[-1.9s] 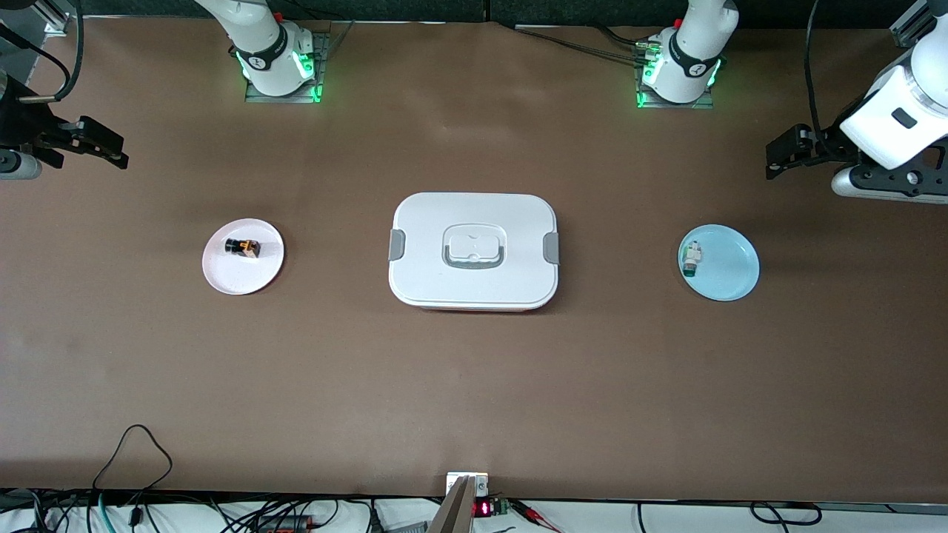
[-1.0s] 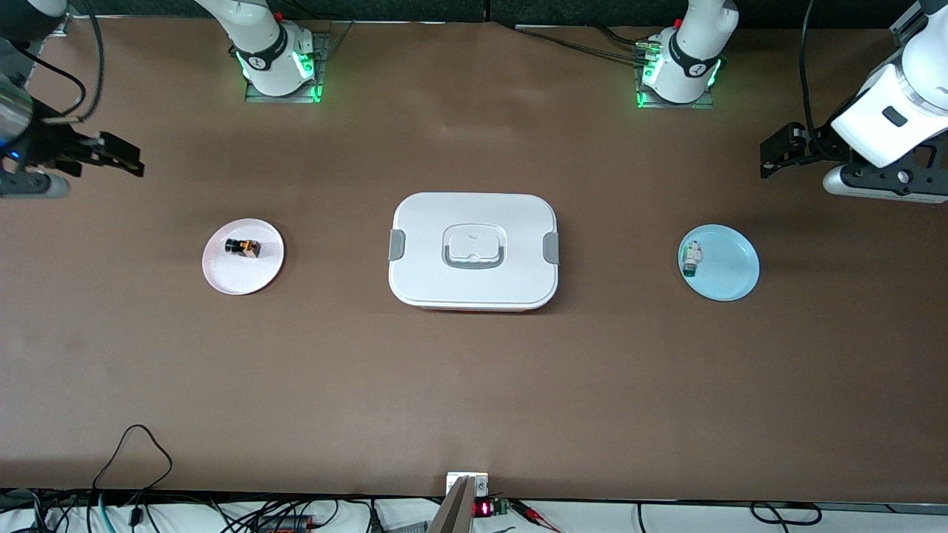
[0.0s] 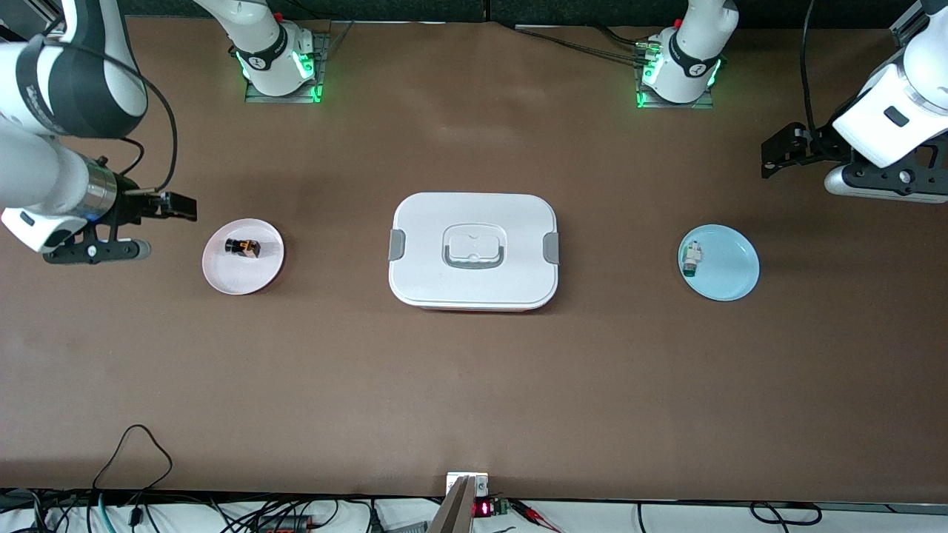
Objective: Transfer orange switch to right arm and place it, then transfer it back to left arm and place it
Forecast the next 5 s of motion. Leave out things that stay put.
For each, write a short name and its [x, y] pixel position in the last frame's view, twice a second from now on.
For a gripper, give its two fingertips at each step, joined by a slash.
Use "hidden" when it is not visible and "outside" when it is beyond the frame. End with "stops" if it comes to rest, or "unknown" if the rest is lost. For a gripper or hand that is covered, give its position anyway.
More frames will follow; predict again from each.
robot's right gripper: [141, 218]/[191, 216] [151, 244]/[200, 242] [178, 256]/[221, 255] [203, 260]/[244, 258] [216, 263]/[255, 260] [222, 257]/[260, 253] [224, 251]/[262, 250] [222, 250]/[260, 249] [223, 250]/[257, 249] [223, 253]/[252, 249] [211, 254]/[245, 248]

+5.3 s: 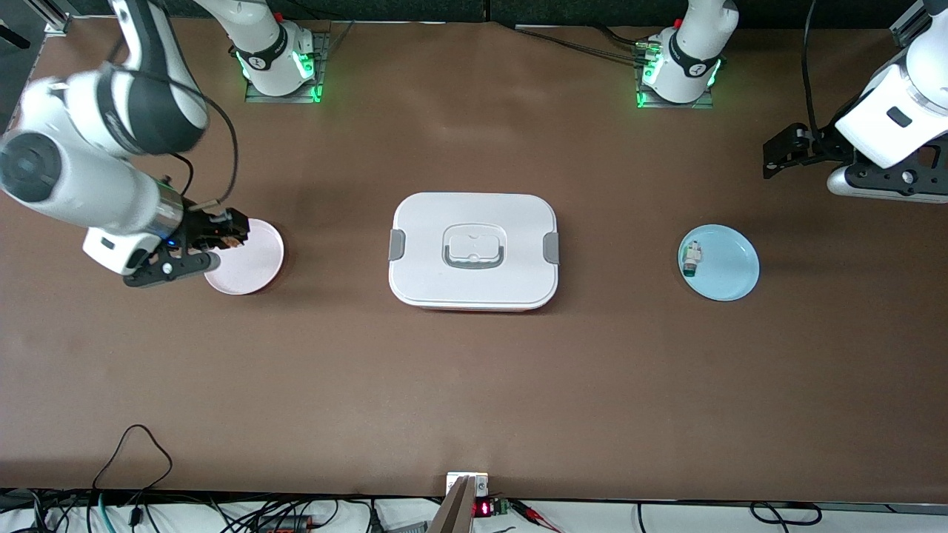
orange and black switch: [224, 230] [223, 231] [266, 217] [324, 203] [365, 213] [427, 207] [462, 206] [497, 205] [527, 204] stops
robot's left gripper: [766, 173]/[829, 178] [766, 173]/[829, 178] [766, 173]/[829, 178] [766, 173]/[829, 178] [745, 168]/[807, 175] [656, 131]/[703, 152] [633, 166]/[652, 176] [621, 202]/[619, 195] [578, 208]/[575, 204] [547, 197]/[547, 194] [535, 189]/[536, 187]
robot's right gripper: [206, 245]/[242, 237] [205, 248]/[239, 225] [262, 241]/[287, 202] [330, 229]/[341, 180] [377, 238]/[378, 188] [448, 233]/[446, 183] [512, 235]/[516, 186] [528, 232]/[534, 185] [535, 227]/[540, 179] stops

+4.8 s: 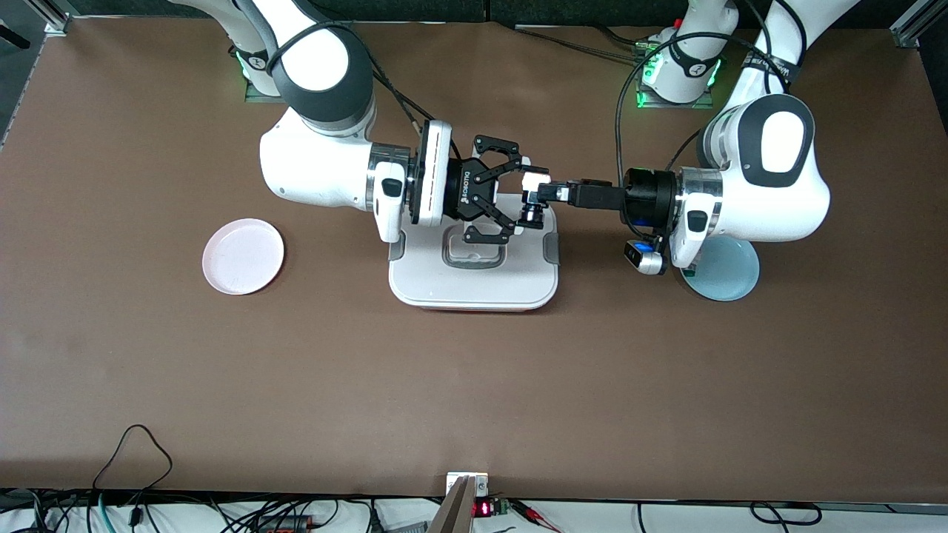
orange and black switch: [535, 201] [535, 204] [534, 204] [533, 204] [557, 197] [642, 202] [709, 214] [732, 245] [736, 264] stops
robot's left gripper: [537, 191]/[538, 188] [529, 186]/[529, 184] [529, 185]/[530, 184] [529, 185]/[529, 184] [547, 177]/[552, 182] [643, 185]/[649, 197] [722, 200]/[726, 215] [751, 244]/[752, 259] [746, 257]/[747, 271] [745, 259]/[746, 273] [738, 260]/[739, 273]
robot's right gripper: [541, 225]/[546, 177] [540, 227]/[546, 179] [541, 227]/[546, 179] [535, 233]/[543, 170] [508, 248]/[518, 184] [369, 282]/[380, 223] [293, 254]/[313, 206] [243, 224]/[280, 205] [159, 212]/[213, 203] [68, 216]/[128, 217] [54, 206]/[110, 215]

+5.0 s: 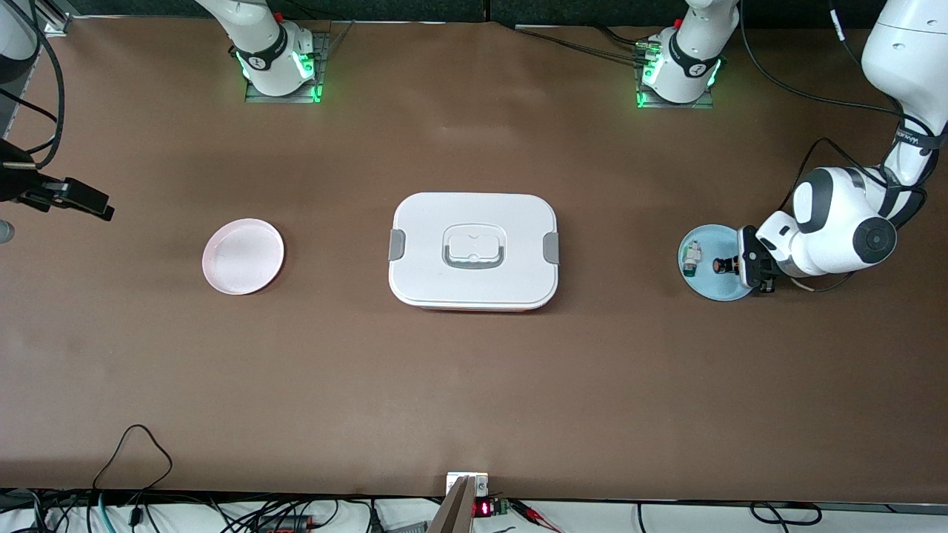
robot's left gripper: [738, 260]/[739, 273] [741, 252]/[744, 282] [766, 236]/[777, 276] [797, 222]/[827, 260] [819, 200]/[869, 229] [818, 180]/[875, 196] [792, 173]/[852, 180] [792, 172]/[853, 180] [809, 153]/[873, 158] [808, 150]/[870, 155] [803, 159]/[866, 164]
robot's right gripper: [53, 206]/[110, 215] [65, 206]/[121, 211] [66, 199]/[122, 204] [68, 192]/[124, 197] [71, 195]/[128, 198] [77, 196]/[134, 198] stops

